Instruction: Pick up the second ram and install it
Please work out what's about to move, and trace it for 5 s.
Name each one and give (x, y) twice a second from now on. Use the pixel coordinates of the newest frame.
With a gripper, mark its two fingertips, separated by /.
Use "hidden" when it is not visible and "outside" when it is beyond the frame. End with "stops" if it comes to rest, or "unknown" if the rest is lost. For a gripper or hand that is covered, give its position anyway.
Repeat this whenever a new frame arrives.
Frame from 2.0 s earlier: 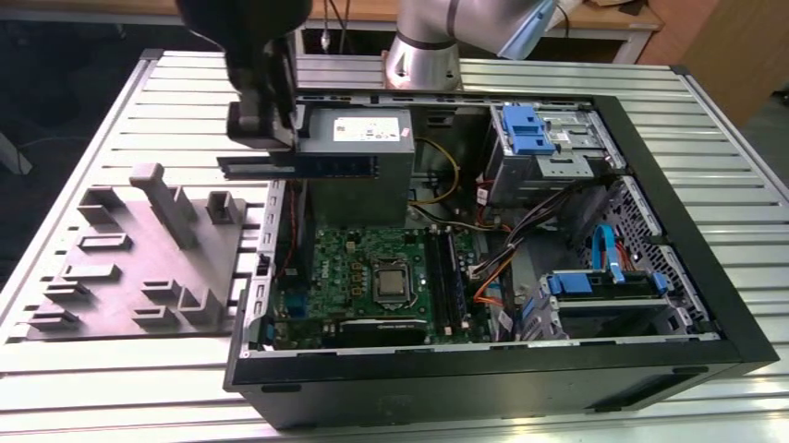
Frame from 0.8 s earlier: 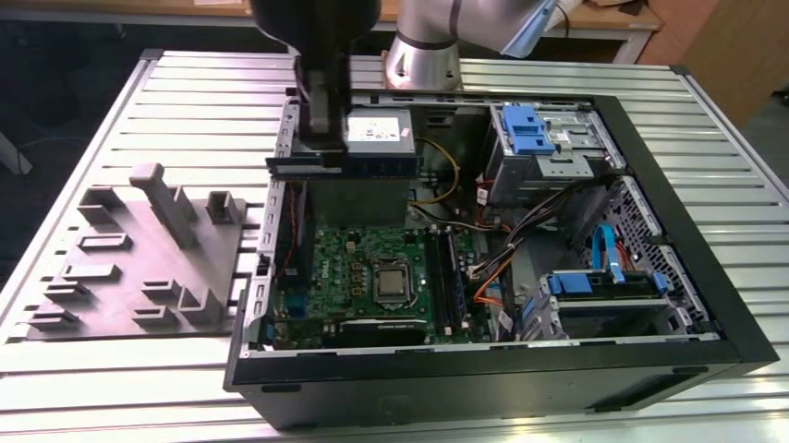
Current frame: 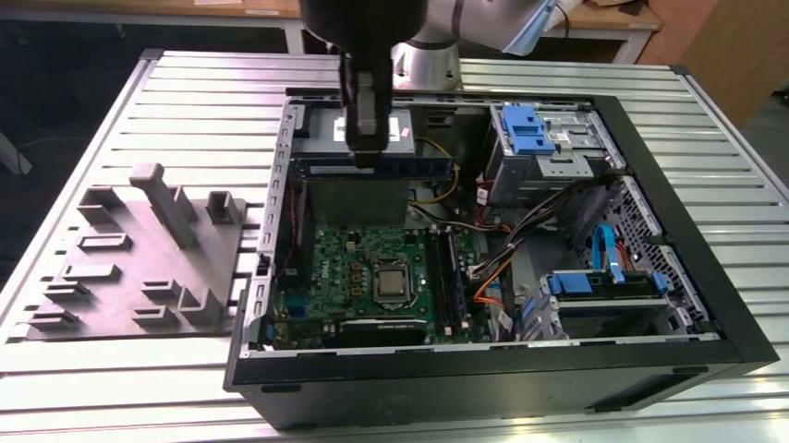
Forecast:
blue RAM stick: (374, 167) (387, 168) (400, 168) (408, 171) (407, 178) (407, 184) (406, 190) (405, 194) (405, 197) stops
gripper: (367, 163)/(367, 164) (390, 164)/(390, 165) (400, 164)/(400, 165) (400, 165)/(400, 166) (400, 172)/(400, 173) (399, 179)/(399, 180) (399, 185)/(399, 186) (398, 190)/(398, 191) (398, 194)/(398, 195) stops

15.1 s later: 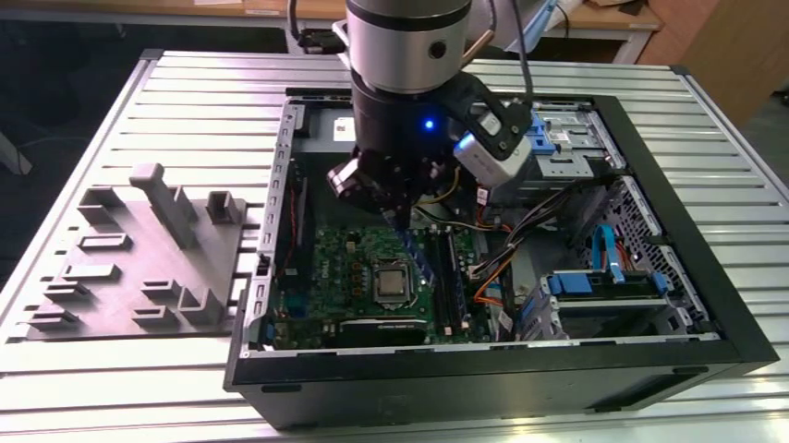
blue RAM stick: (402, 231) (402, 232) (402, 233) (401, 234) (402, 234) (403, 234) (405, 235) (406, 235) (411, 236) (420, 237) (429, 239)
gripper: (399, 223)/(398, 224) (399, 224)/(398, 225) (399, 225)/(398, 226) (399, 227)/(398, 227) (399, 228)/(398, 228) (399, 229)/(398, 229) (399, 229)/(398, 229) (403, 229)/(401, 229) (410, 229)/(409, 229) (418, 229)/(416, 229) (427, 229)/(426, 229)

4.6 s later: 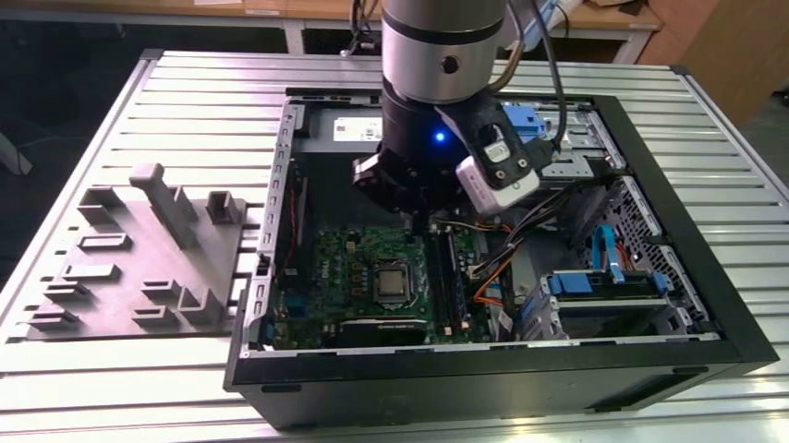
blue RAM stick: (422, 237) (431, 239) (440, 241) (447, 245) (448, 250) (449, 256) (450, 261) (450, 265) (449, 268) stops
gripper: (419, 229)/(418, 229) (430, 229)/(428, 229) (437, 230)/(436, 230) (442, 232)/(441, 232) (447, 235)/(445, 235) (448, 239)/(446, 239) (448, 247)/(446, 247) (447, 250)/(446, 250) (447, 253)/(446, 253) stops

